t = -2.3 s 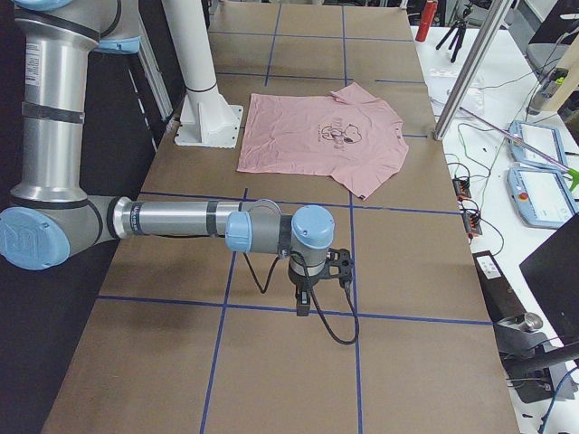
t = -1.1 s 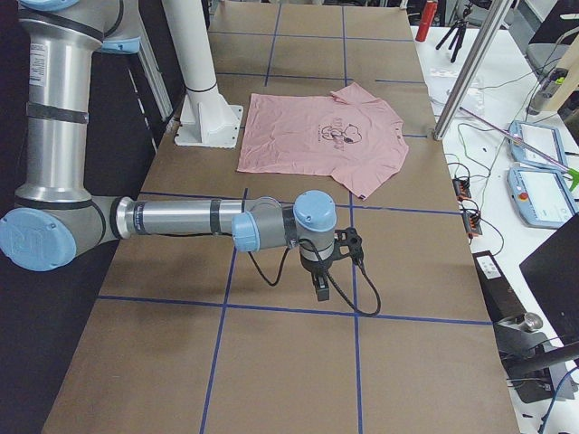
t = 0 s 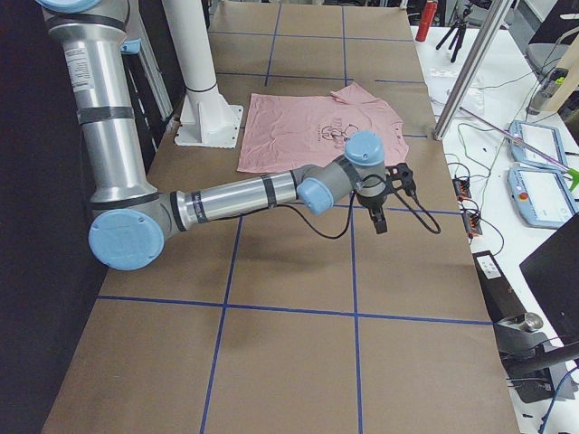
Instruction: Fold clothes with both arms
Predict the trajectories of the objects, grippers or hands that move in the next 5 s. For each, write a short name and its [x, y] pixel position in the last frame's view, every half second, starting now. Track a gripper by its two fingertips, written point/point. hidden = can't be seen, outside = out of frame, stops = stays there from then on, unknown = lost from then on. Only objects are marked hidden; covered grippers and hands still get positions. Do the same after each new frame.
robot's left gripper: outside [361, 4]/[352, 12] stops
robot's right gripper: [372, 202]/[380, 228] [380, 167]/[382, 185] [375, 182]/[377, 195] [372, 186]/[374, 199] [370, 188]/[371, 200] [367, 190]/[368, 202] [365, 191]/[366, 203] [364, 193]/[365, 201] [365, 186]/[365, 186] [357, 148]/[357, 149] [354, 144]/[353, 146]

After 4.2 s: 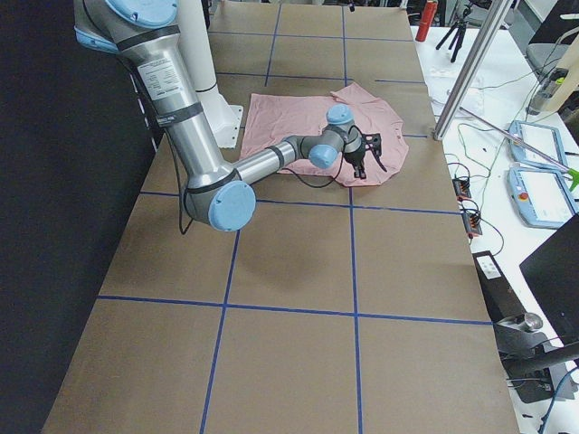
robot's left gripper: [361, 7]/[352, 15] [360, 7]/[352, 15] [360, 7]/[352, 14] [359, 23]/[353, 29] [355, 62]/[355, 66] [354, 78]/[354, 83] [353, 81]/[353, 86] [354, 82]/[354, 87] [354, 84]/[354, 88] stops
robot's right gripper: [362, 170]/[362, 170] [354, 143]/[354, 143] [358, 143]/[356, 152] [367, 143]/[370, 158] [366, 155]/[372, 173] [364, 156]/[371, 175] stops

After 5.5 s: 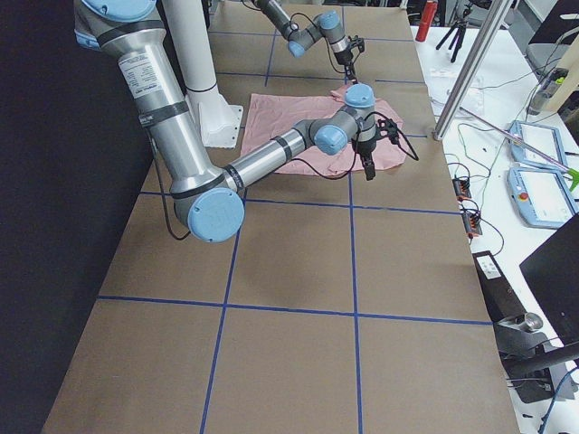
robot's left gripper: [355, 87]/[355, 87] [354, 100]/[354, 100] [355, 105]/[355, 109] [350, 93]/[349, 103] [320, 87]/[318, 94] [277, 93]/[276, 99] [259, 94]/[258, 101] [258, 95]/[258, 101] [256, 97]/[255, 101] stops
robot's right gripper: [363, 160]/[370, 179] [363, 160]/[370, 179] [363, 160]/[370, 179] [357, 150]/[361, 169] [316, 135]/[315, 154] [271, 140]/[266, 157] [259, 142]/[254, 158] [259, 142]/[254, 159] [259, 142]/[254, 159] [258, 142]/[254, 159] [252, 147]/[248, 161]

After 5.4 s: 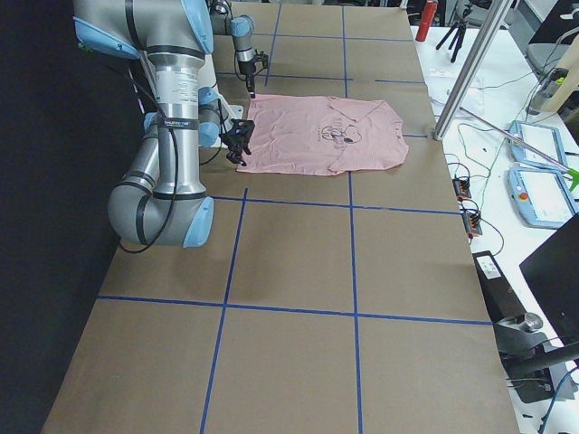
pink Snoopy T-shirt: [322, 135] [322, 135] [322, 135] [322, 135] [322, 135] [320, 133] [311, 127] [318, 128] [329, 130] [335, 132] [336, 133]
robot's left gripper: [253, 100]/[253, 100] [253, 100]/[253, 100] [253, 99]/[253, 99] [253, 99]/[253, 99] [252, 99]/[252, 100] [251, 95]/[251, 96] [247, 62]/[247, 62] [272, 56]/[272, 56] [312, 58]/[312, 58] [336, 70]/[336, 71] [353, 85]/[353, 85]
robot's right gripper: [249, 157]/[245, 168] [248, 164]/[244, 174] [247, 167]/[244, 174] [245, 167]/[242, 173] [242, 170]/[242, 171] [241, 164]/[241, 164] [236, 130]/[236, 131] [264, 113]/[264, 114] [321, 125]/[321, 126] [349, 143]/[349, 143] [366, 159]/[366, 159]

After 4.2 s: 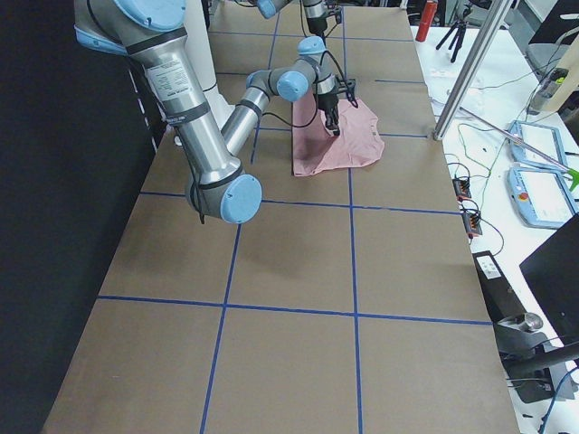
robot's left gripper: [324, 63]/[324, 63] [346, 77]/[346, 77] [355, 89]/[355, 89] [354, 92]/[354, 92] [353, 92]/[353, 92] [353, 93]/[353, 93] [353, 93]/[353, 94] [352, 82]/[350, 90] [327, 71]/[325, 79] [304, 89]/[304, 93] [298, 94]/[298, 99]
robot's right gripper: [338, 135]/[338, 135] [359, 150]/[359, 150] [369, 166]/[369, 166] [370, 169]/[370, 169] [374, 169]/[374, 170] [375, 170]/[375, 170] [375, 170]/[375, 171] [377, 161]/[378, 172] [372, 159]/[377, 176] stops

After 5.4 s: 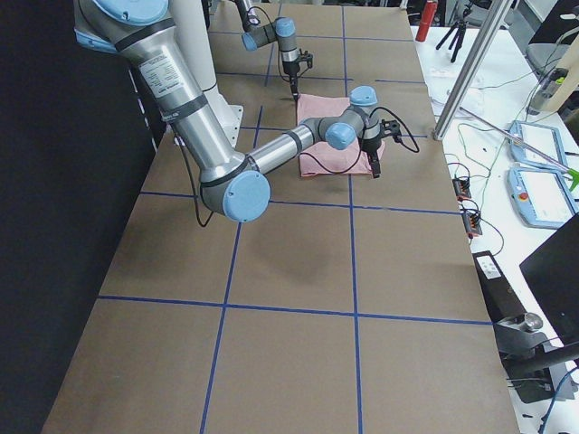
pink Snoopy T-shirt: [338, 135] [338, 135] [338, 135] [338, 135] [338, 134] [338, 134] [344, 129] [354, 120] [363, 112] [367, 108] [367, 108]
robot's left gripper: [296, 97]/[296, 101] [297, 96]/[296, 101] [301, 94]/[300, 99] [303, 98]/[302, 102] [303, 100]/[303, 101] [311, 95]/[311, 95] [347, 78]/[347, 78] [383, 75]/[383, 75] [389, 67]/[387, 72] [388, 58]/[383, 69] [387, 57]/[383, 68]
robot's right gripper: [371, 161]/[376, 177] [372, 161]/[376, 178] [372, 161]/[376, 178] [371, 162]/[376, 178] [371, 162]/[376, 179] [371, 162]/[376, 178] [371, 162]/[376, 179] [371, 162]/[376, 178] [371, 145]/[371, 161] [358, 130]/[352, 140] [349, 134]/[343, 140]

